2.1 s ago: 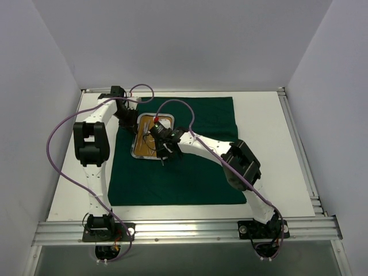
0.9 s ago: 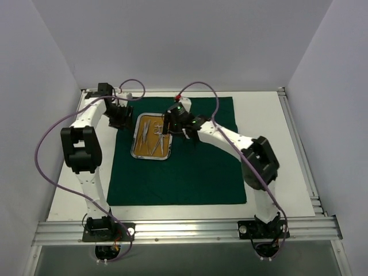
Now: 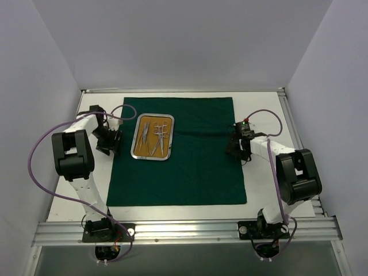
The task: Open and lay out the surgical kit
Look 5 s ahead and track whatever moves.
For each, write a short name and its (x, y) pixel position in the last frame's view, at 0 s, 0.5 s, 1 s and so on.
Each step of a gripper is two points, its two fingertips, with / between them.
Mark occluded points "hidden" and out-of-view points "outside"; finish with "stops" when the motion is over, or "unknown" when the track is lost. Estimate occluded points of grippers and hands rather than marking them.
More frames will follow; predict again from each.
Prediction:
green surgical cloth: (178, 151) (178, 151) (178, 161) (178, 163) (178, 163) (178, 163) (179, 163) (179, 163) (180, 163) (182, 162) (183, 162)
metal tray with orange liner: (153, 136) (153, 136) (153, 145) (153, 147) (153, 147) (153, 147) (154, 146) (154, 146) (155, 147) (157, 146) (158, 145)
long steel ring-handled forceps: (162, 137) (162, 137) (162, 145) (162, 147) (162, 147) (162, 147) (162, 146) (162, 146) (163, 147) (165, 146) (166, 145)
steel surgical scissors: (158, 143) (158, 143) (158, 152) (158, 154) (158, 154) (158, 154) (159, 152) (159, 153) (160, 153) (163, 152) (163, 152)
steel tweezers: (144, 135) (144, 135) (144, 143) (144, 145) (144, 145) (144, 145) (145, 144) (145, 144) (146, 144) (149, 143) (149, 143)
robot's left gripper: (111, 154)/(120, 155) (119, 155)/(119, 155) (119, 166)/(119, 166) (121, 133)/(126, 135) (189, 169)/(193, 179) (199, 176)/(201, 192) (209, 192)/(207, 210) (209, 197)/(207, 213) (210, 202)/(210, 202) (210, 202)/(210, 202) (210, 194)/(210, 201)
robot's right gripper: (228, 152)/(238, 156) (237, 155)/(240, 156) (238, 164)/(241, 165) (236, 116)/(237, 116) (226, 115)/(227, 115) (226, 108)/(231, 110) (234, 110)/(240, 111) (231, 108)/(234, 109) (232, 107)/(233, 108) (236, 101)/(237, 102) (236, 98)/(242, 103)

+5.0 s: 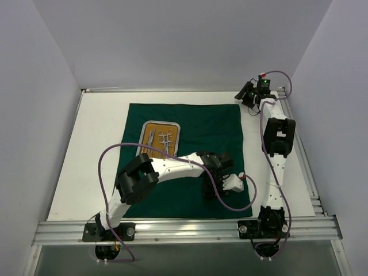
metal tray with orange liner: (158, 145) (158, 145) (158, 146) (159, 146) (159, 146) (159, 146) (159, 146) (159, 146) (159, 145) (160, 137) (160, 128)
long steel ring-handled forceps: (166, 145) (166, 145) (166, 146) (166, 146) (166, 146) (166, 146) (166, 146) (166, 146) (165, 146) (165, 139) (165, 131)
steel surgical scissors: (163, 152) (163, 152) (163, 152) (164, 153) (164, 153) (164, 153) (164, 153) (164, 153) (162, 152) (160, 143) (157, 133)
steel tweezers: (149, 143) (149, 143) (150, 143) (150, 143) (151, 143) (151, 143) (151, 143) (151, 142) (151, 140) (154, 131) (155, 122)
robot's left gripper: (210, 192)/(210, 200) (211, 155)/(214, 165) (142, 122)/(148, 124) (132, 133)/(138, 134) (132, 127)/(139, 129) (132, 143)/(138, 145) (133, 152)/(141, 154) (136, 155)/(141, 155) (139, 152)/(139, 152) (140, 134)/(140, 134) (141, 121)/(141, 121)
robot's right gripper: (236, 98)/(242, 103) (240, 90)/(251, 94) (228, 129)/(229, 130) (227, 124)/(229, 124) (177, 107)/(184, 106) (173, 121)/(177, 120) (171, 121)/(174, 121) (171, 125)/(174, 125) (172, 127)/(174, 126) (179, 122)/(181, 122) (183, 119)/(185, 120)

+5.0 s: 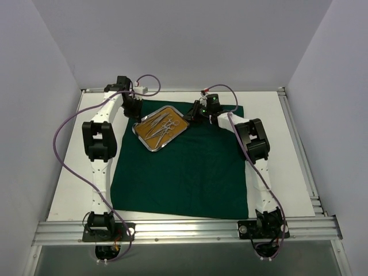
metal tray with orange liner: (160, 128) (161, 124) (162, 122) (162, 120) (159, 117) (157, 115) (154, 115) stops
long steel ring-handled forceps: (165, 131) (163, 127) (162, 125) (162, 123) (160, 120) (157, 118) (155, 117) stops
steel surgical scissors: (158, 133) (157, 129) (157, 126) (156, 124) (152, 123) (150, 121) (148, 121) stops
steel tweezers: (155, 122) (157, 118) (159, 115) (160, 114) (159, 111) (157, 109) (155, 108) stops
robot's left gripper: (141, 122)/(141, 122) (142, 113)/(142, 113) (138, 108)/(146, 110) (121, 116)/(131, 118) (119, 143)/(129, 144) (128, 145)/(128, 145) (129, 148)/(129, 148) (124, 152)/(129, 153) (138, 148)/(146, 159) (171, 203)/(167, 219) (171, 208)/(171, 209)
robot's right gripper: (183, 119)/(185, 120) (184, 117)/(186, 118) (185, 118)/(186, 119) (188, 120)/(190, 121) (183, 119)/(185, 121) (178, 116)/(179, 118) (177, 116)/(178, 119) (188, 107)/(195, 112) (227, 103)/(239, 106) (234, 110)/(242, 112) (235, 112)/(236, 112)

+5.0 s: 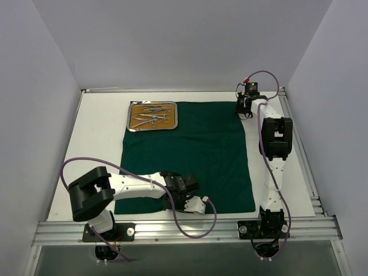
robot's left gripper: (171, 208)/(171, 209) (172, 212)/(172, 212) (174, 212)/(170, 221) (169, 160)/(171, 168) (145, 167)/(150, 174) (144, 171)/(147, 179) (130, 139)/(138, 144) (130, 145)/(138, 148) (130, 147)/(138, 149) (128, 147)/(137, 149) (109, 134)/(122, 137)
robot's right gripper: (235, 112)/(236, 112) (237, 109)/(238, 109) (237, 105)/(244, 108) (232, 101)/(236, 101) (193, 114)/(194, 114) (196, 107)/(197, 108) (214, 111)/(217, 112) (235, 146)/(236, 146) (242, 152)/(243, 152) (246, 150)/(247, 151) (248, 131)/(264, 138)

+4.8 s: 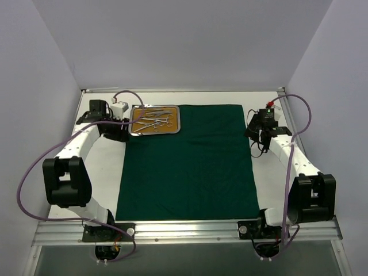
long steel ring-handled forceps: (155, 121) (155, 121) (155, 121) (155, 121) (155, 121) (155, 121) (155, 121) (157, 120) (159, 119) (160, 118) (163, 119)
robot's left gripper: (119, 136)/(129, 139) (96, 130)/(115, 133) (118, 110)/(133, 114) (104, 131)/(121, 134) (95, 138)/(113, 140) (98, 138)/(114, 140) (100, 140)/(116, 141) stops
robot's right gripper: (248, 134)/(259, 139) (252, 117)/(273, 127) (237, 117)/(249, 120) (197, 107)/(209, 104) (164, 105)/(175, 98) (158, 116)/(162, 111) (158, 119)/(161, 115) (159, 124)/(161, 122) (161, 123)/(162, 122) (161, 123)/(162, 122) (161, 119)/(162, 118)

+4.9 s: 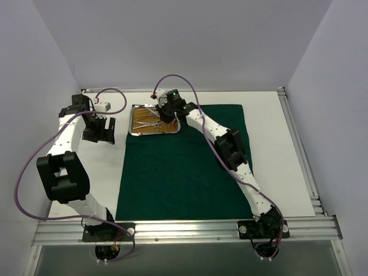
long steel ring-handled forceps: (160, 116) (187, 136) (208, 156) (207, 165) stops
robot's right gripper: (160, 120)/(161, 119) (185, 115)/(186, 115) (206, 163)/(208, 164) (204, 167)/(206, 167) (204, 166)/(208, 166) (168, 111)/(171, 110) (160, 119)/(165, 117) (160, 123)/(164, 123) (159, 124)/(162, 124) (161, 125)/(163, 126) (162, 126)/(163, 126)

